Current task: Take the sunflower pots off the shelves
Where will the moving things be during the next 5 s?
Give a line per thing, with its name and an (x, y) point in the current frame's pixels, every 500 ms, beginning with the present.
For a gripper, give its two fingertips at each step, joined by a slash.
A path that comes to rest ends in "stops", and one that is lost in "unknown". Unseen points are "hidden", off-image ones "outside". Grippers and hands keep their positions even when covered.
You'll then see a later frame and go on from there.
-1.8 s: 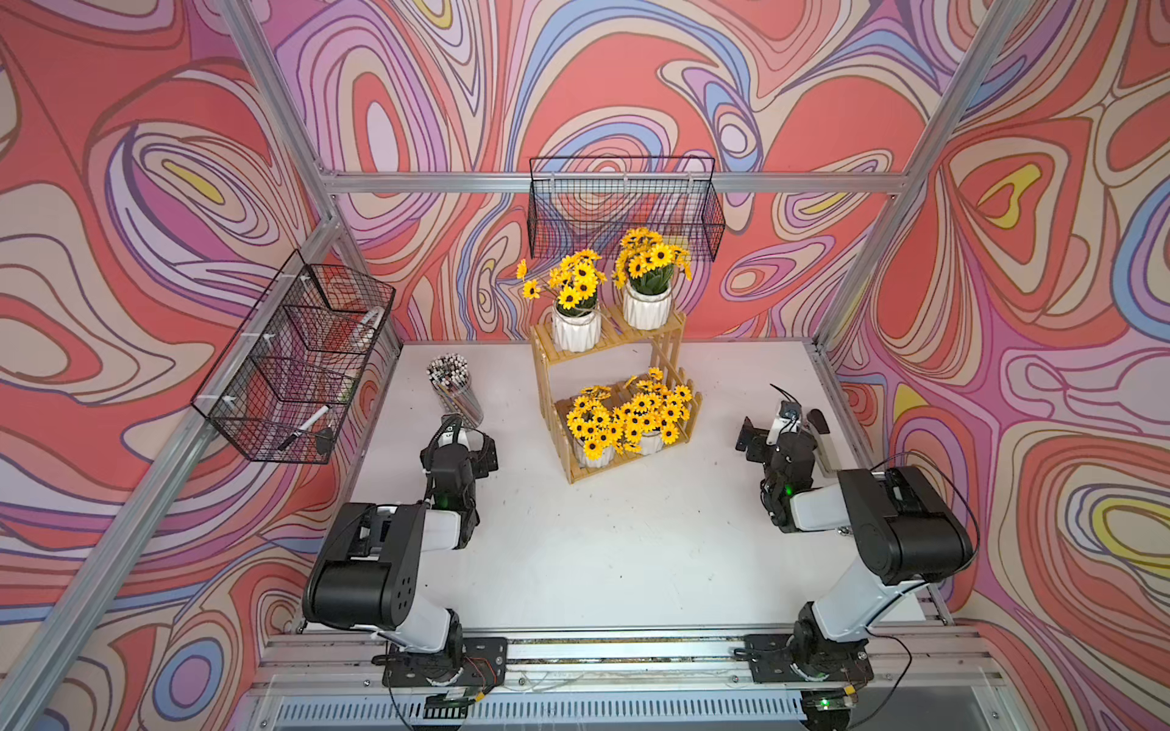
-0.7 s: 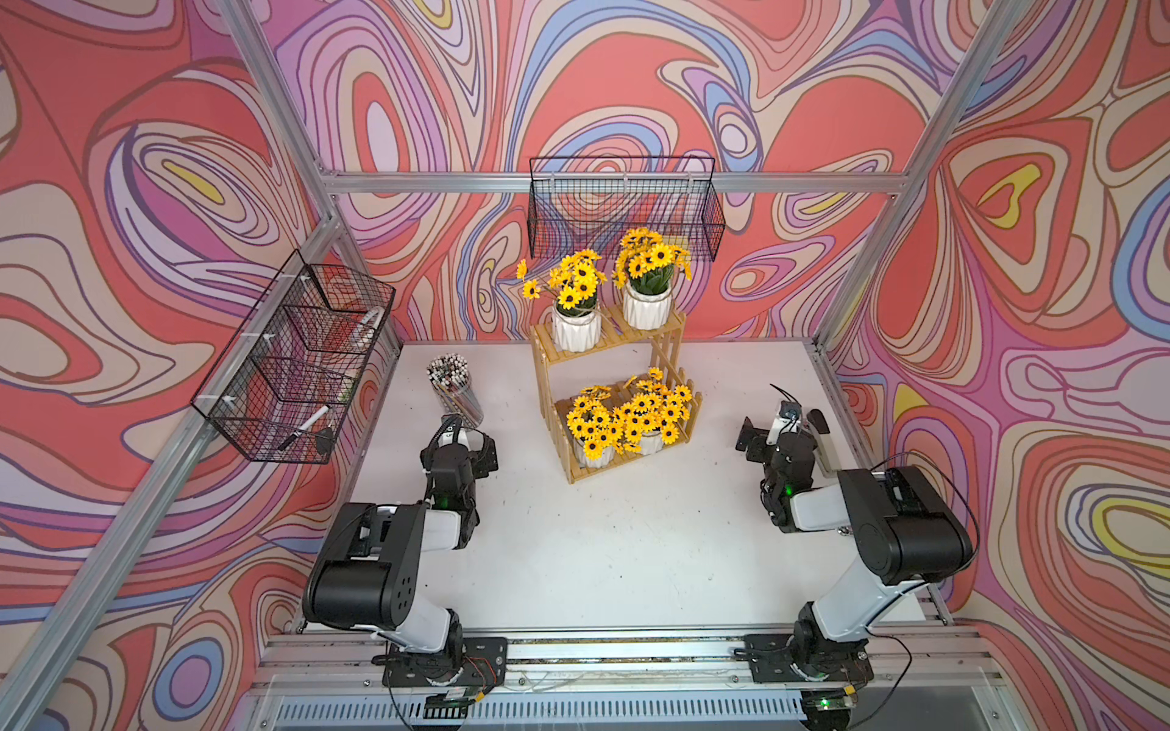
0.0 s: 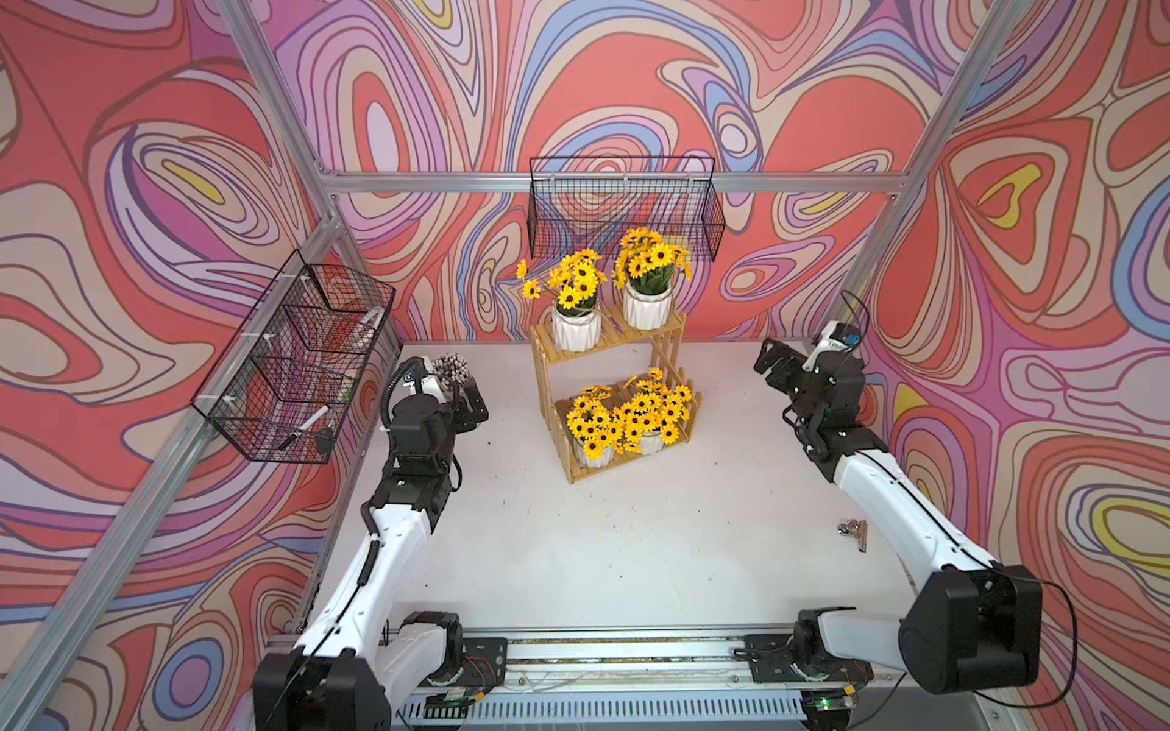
robot's left gripper: (423, 393)/(473, 381) (463, 435)/(511, 430) (485, 461)/(532, 463) (522, 453)/(568, 456) (538, 453)/(581, 455) (550, 454)/(588, 455) (555, 452)/(588, 453) (559, 448)/(587, 448) (557, 447)/(583, 446) (549, 448)/(572, 446) (550, 444)/(572, 443)
robot's right gripper: (765, 343)/(804, 364) (727, 386)/(770, 400) (721, 390)/(765, 402) (721, 392)/(765, 404) stops

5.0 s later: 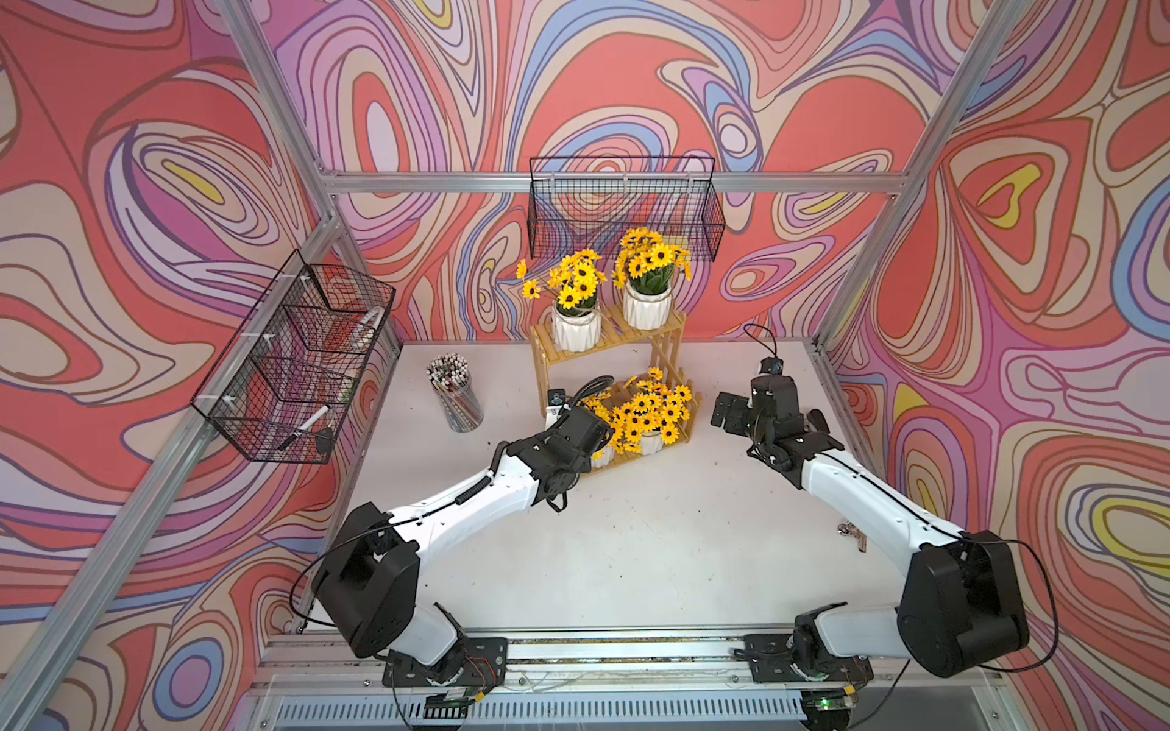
white sunflower pot: (649, 281) (649, 281) (649, 283) (649, 291) (649, 299) (649, 302) stops
white sunflower pot: (592, 429) (592, 429) (590, 429) (584, 436) (576, 443) (571, 443) (562, 448) stops
white sunflower pot: (651, 417) (651, 417) (649, 418) (645, 428) (637, 438) (631, 442) (625, 448) stops
robot's left gripper: (550, 445)/(572, 443) (554, 443)/(572, 441) (557, 439)/(565, 439) (551, 443)/(558, 443) (539, 449)/(547, 449) (532, 445)/(539, 445) (522, 452)/(529, 452) (522, 445)/(529, 445) (496, 438)/(527, 440) (473, 422)/(528, 423) (452, 421)/(511, 423)
robot's right gripper: (717, 401)/(762, 410) (717, 401)/(761, 411) (716, 402)/(760, 412) (716, 402)/(760, 411) (718, 401)/(762, 411) (721, 398)/(765, 408) (722, 397)/(767, 408) (724, 394)/(769, 405) (702, 390)/(743, 389) (668, 383)/(696, 351) (656, 374)/(677, 334)

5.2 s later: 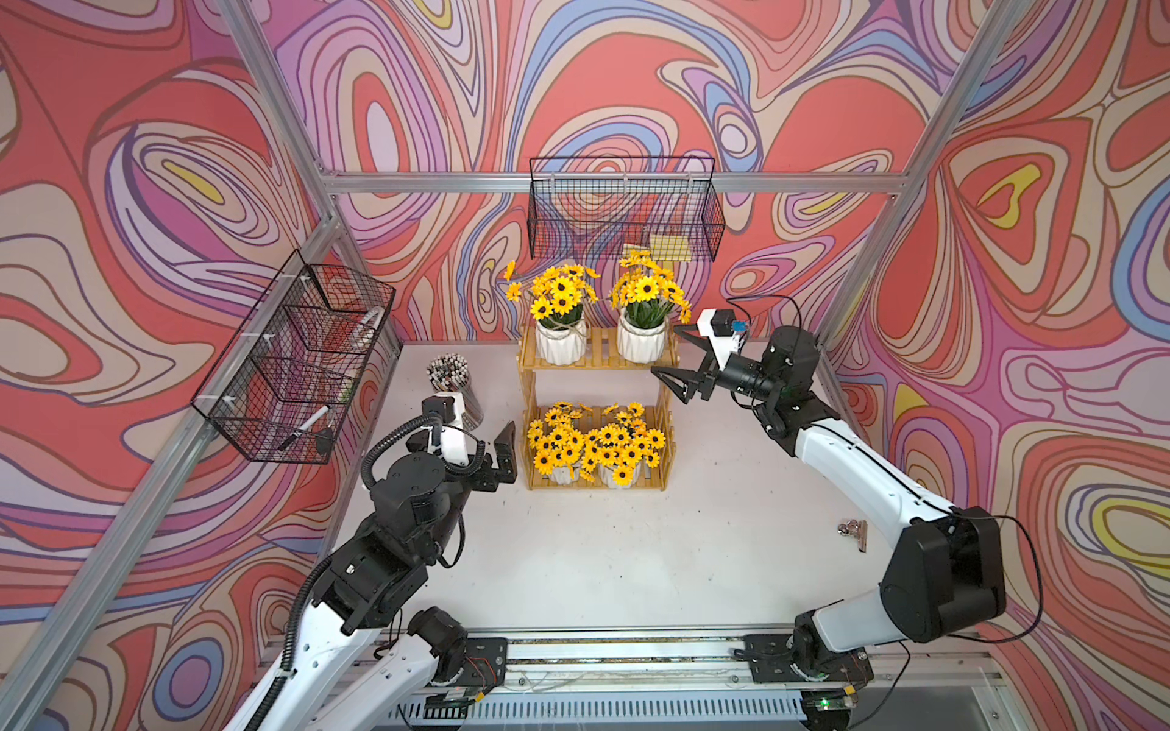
white sunflower pot: (645, 309) (645, 309) (645, 309) (645, 309) (645, 309) (643, 309) (642, 309) (642, 309) (642, 309) (643, 306) (639, 345)
robot's right gripper: (652, 368)/(673, 330) (646, 359)/(668, 324) (644, 352)/(665, 317) (641, 346)/(660, 313) (636, 343)/(654, 311) (626, 341)/(644, 310) (624, 341)/(642, 312) (624, 342)/(642, 312) (625, 342)/(643, 313) (627, 339)/(646, 308) (621, 380)/(641, 338)

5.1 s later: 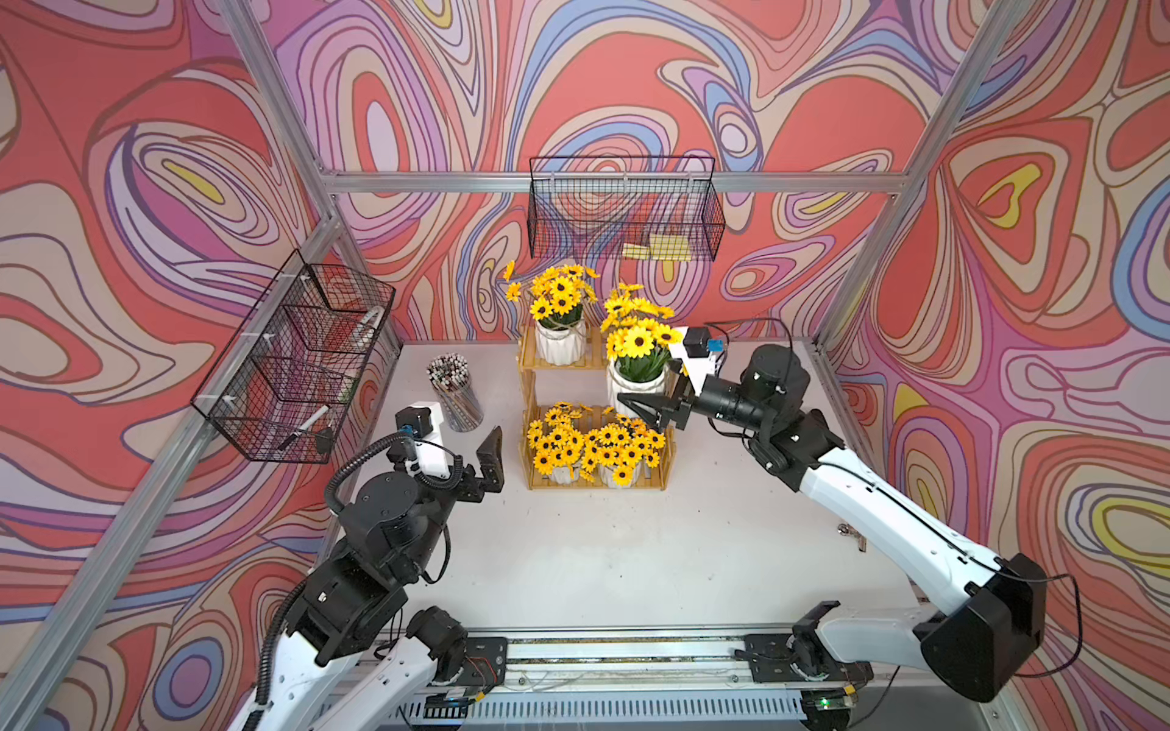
white sunflower pot: (638, 355) (608, 431) (591, 459) (563, 484) (537, 499) (513, 514) (498, 518) (491, 520) (488, 525) stops
robot's right gripper: (619, 396)/(639, 353) (598, 474)/(614, 426) (586, 504)/(599, 456) (554, 529)/(569, 481) (528, 544)/(547, 500) (503, 551)/(523, 508) (487, 549)/(508, 508) (481, 553)/(502, 513) (481, 556)/(501, 515) stops

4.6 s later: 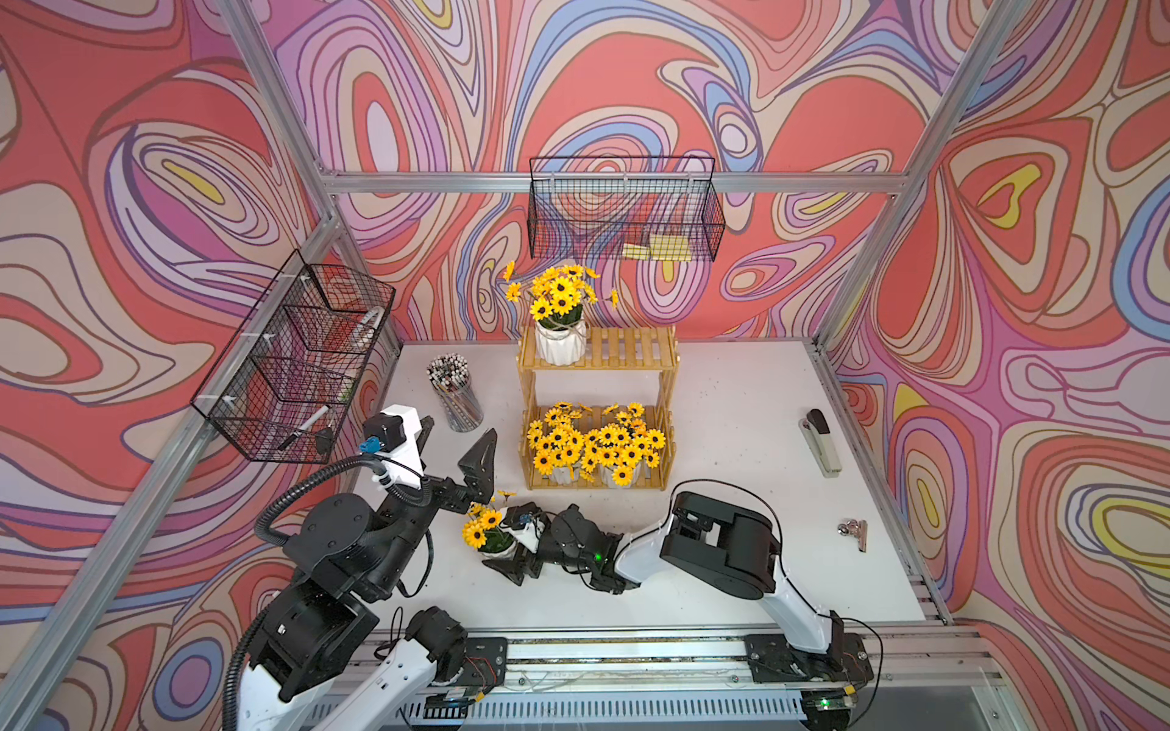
robot's left gripper: (434, 418)/(495, 430) (434, 419)/(495, 430) (434, 419)/(495, 430) (434, 419)/(495, 430) (436, 417)/(497, 428) (454, 406)/(516, 422) (483, 375)/(541, 401) (492, 350)/(538, 377) (509, 335)/(546, 364) (516, 325)/(550, 354) (521, 316)/(552, 343)
robot's right gripper: (484, 563)/(502, 518) (484, 565)/(500, 521) (489, 577)/(503, 531) (497, 577)/(510, 531) (512, 572)/(527, 525) (547, 559)/(567, 511) (600, 505)/(628, 466) (635, 474)/(666, 446) (662, 442)/(694, 420) (666, 416)/(699, 394) (662, 407)/(695, 385)

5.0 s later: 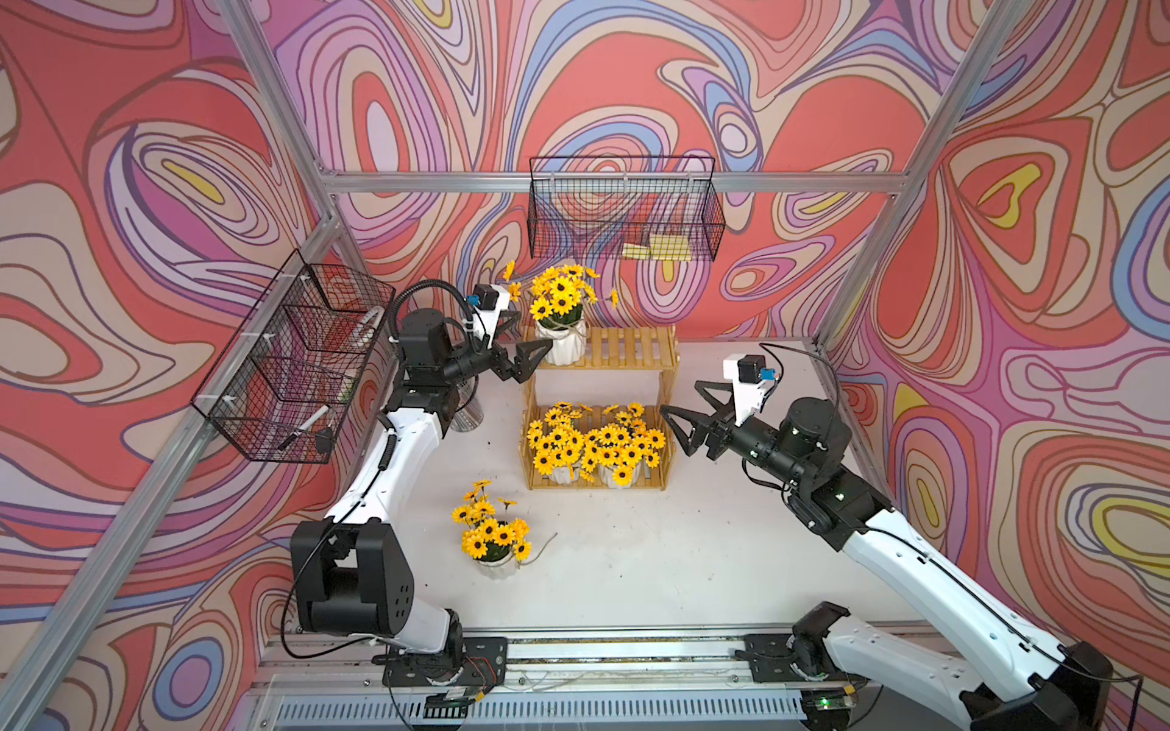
robot's left gripper: (521, 316)/(552, 343) (533, 315)/(558, 344) (539, 310)/(560, 339) (550, 309)/(569, 340) (559, 310)/(578, 340) (564, 310)/(583, 339) (568, 312)/(588, 340) (569, 310)/(589, 338) (569, 310)/(588, 338) (569, 310)/(588, 339) (560, 303)/(576, 328)

